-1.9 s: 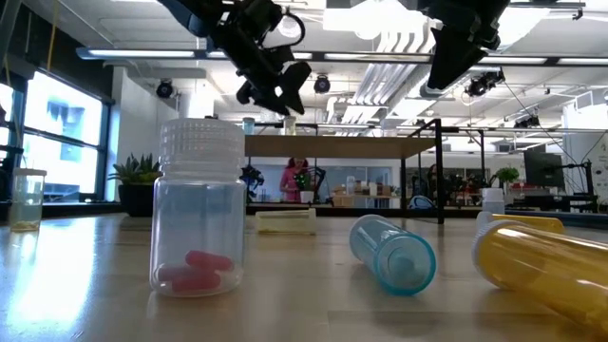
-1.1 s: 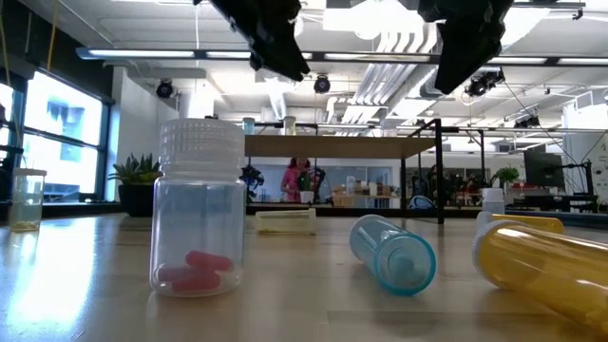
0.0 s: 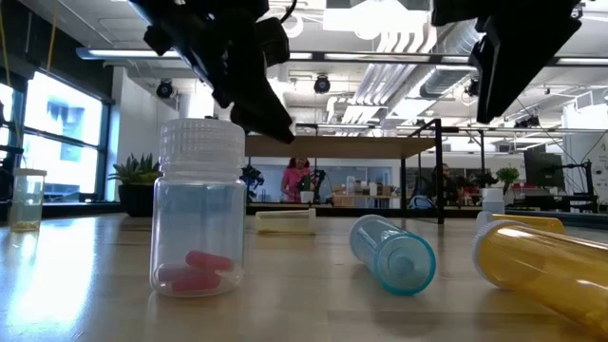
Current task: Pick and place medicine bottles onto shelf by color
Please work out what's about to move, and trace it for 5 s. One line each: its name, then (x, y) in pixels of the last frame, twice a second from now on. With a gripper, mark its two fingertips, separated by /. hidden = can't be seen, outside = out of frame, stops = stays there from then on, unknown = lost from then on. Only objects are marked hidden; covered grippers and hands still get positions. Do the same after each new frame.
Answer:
amber pill bottle with white cap: (521, 226) (521, 226) (521, 226) (520, 226) (520, 226) (518, 224) (479, 198) (412, 110) (379, 56) (357, 26) (337, 3)
robot's left gripper: (290, 140)/(288, 126) (259, 83)/(248, 60) outside outside outside outside (210, 5)/outside (224, 18)/outside (242, 33)/(235, 19) (253, 40)/(249, 29) (275, 7)/outside
robot's right gripper: (492, 118)/(483, 125) (488, 172)/(479, 174) (483, 188)/(478, 187) (492, 224)/(486, 215) (500, 234)/(495, 227) (496, 232)/(493, 228) (449, 197)/(448, 196) (385, 91)/(387, 94) (368, 37)/(372, 40) (346, 10)/(351, 12) outside

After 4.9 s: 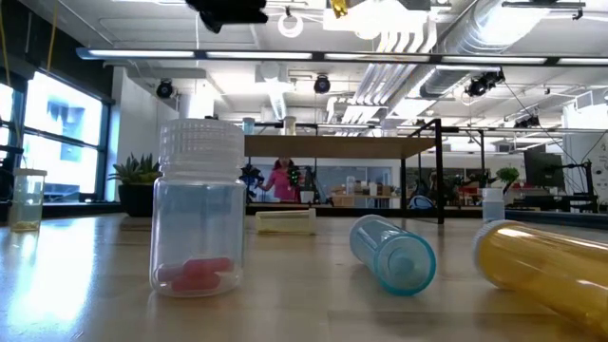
amber pill bottle with white cap: (337, 3) hidden hidden hidden hidden (318, 0) (315, 13) (313, 40) (322, 72) (331, 80) (332, 75)
robot's left gripper: (270, 16)/(268, 3) (301, 2)/outside (317, 12)/outside outside outside outside (318, 4)/outside (311, 53)/(313, 49) (324, 84)/(327, 81) (330, 85)/(333, 82) (330, 83)/(334, 80)
robot's right gripper: outside outside outside outside outside outside (322, 4)/(328, 14) (339, 15)/(345, 20) (328, 24)/(331, 34) (329, 60)/(332, 68) (329, 63)/(331, 69)

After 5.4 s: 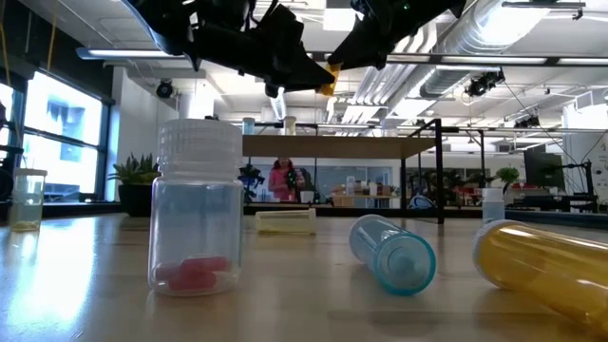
amber pill bottle with white cap: (332, 75) (333, 78) (334, 82) (345, 75) (346, 78) (337, 105) (336, 124) (339, 127) stops
robot's left gripper: (330, 83)/(334, 80) (329, 84)/(335, 79) (320, 83)/(329, 79) (290, 67)/(294, 64) (292, 88)/(289, 77) (278, 116)/(275, 104) (271, 122)/(269, 110) stops
robot's right gripper: (329, 63)/(331, 68) (329, 64)/(331, 68) (332, 70)/(335, 73) (341, 61)/(344, 62) (348, 70)/(352, 71) (332, 95)/(336, 97) (332, 121)/(336, 122) (335, 124)/(338, 124) (336, 125)/(342, 125) (342, 115)/(348, 117) (354, 102)/(358, 105)

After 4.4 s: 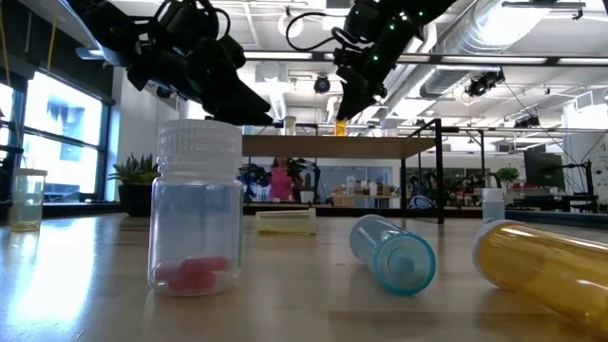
robot's right gripper: (340, 119)/(345, 120) (350, 104)/(354, 106) (386, 88)/(393, 90) (429, 90)/(441, 92) (451, 118)/(464, 118) (472, 149)/(487, 149) (476, 162)/(491, 163) (480, 165)/(498, 167) (489, 180)/(509, 183) (483, 184)/(502, 187) (477, 193)/(496, 196)

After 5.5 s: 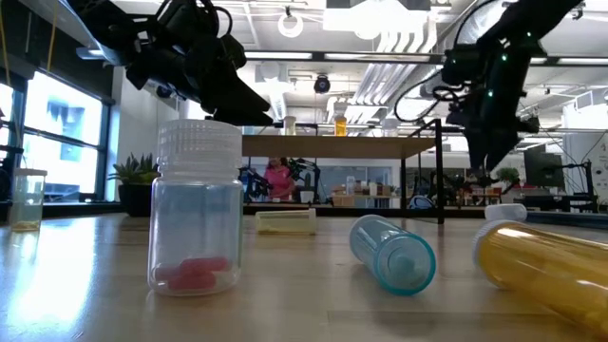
translucent white pill bottle: (505, 213) (498, 213) (497, 213) (502, 213) (503, 213) (501, 213) (498, 213) (494, 212) stops
robot's right gripper: (475, 170)/(488, 170) (483, 174)/(500, 173) (478, 188)/(496, 186) (477, 199)/(496, 197) (486, 205)/(505, 202) (498, 207)/(518, 203) (492, 207)/(512, 204) (475, 204)/(493, 201) (463, 196)/(481, 196) (466, 200)/(484, 198) (471, 207)/(489, 205)

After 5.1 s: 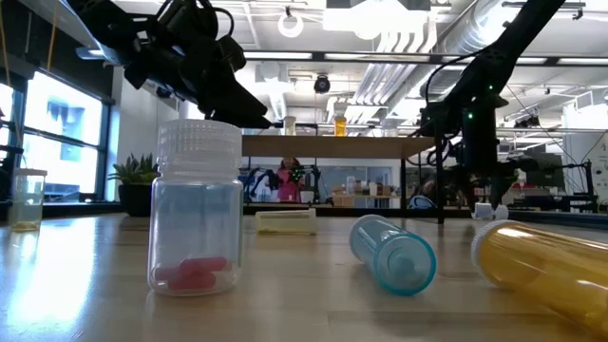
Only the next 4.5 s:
robot's right gripper: (473, 212)/(492, 210) (458, 203)/(476, 203) (462, 197)/(480, 196) (472, 202)/(490, 199) (473, 199)/(491, 197) (477, 202)/(496, 199) (484, 203)/(504, 200) (491, 200)/(511, 198) (485, 205)/(504, 203) (481, 205)/(500, 204)

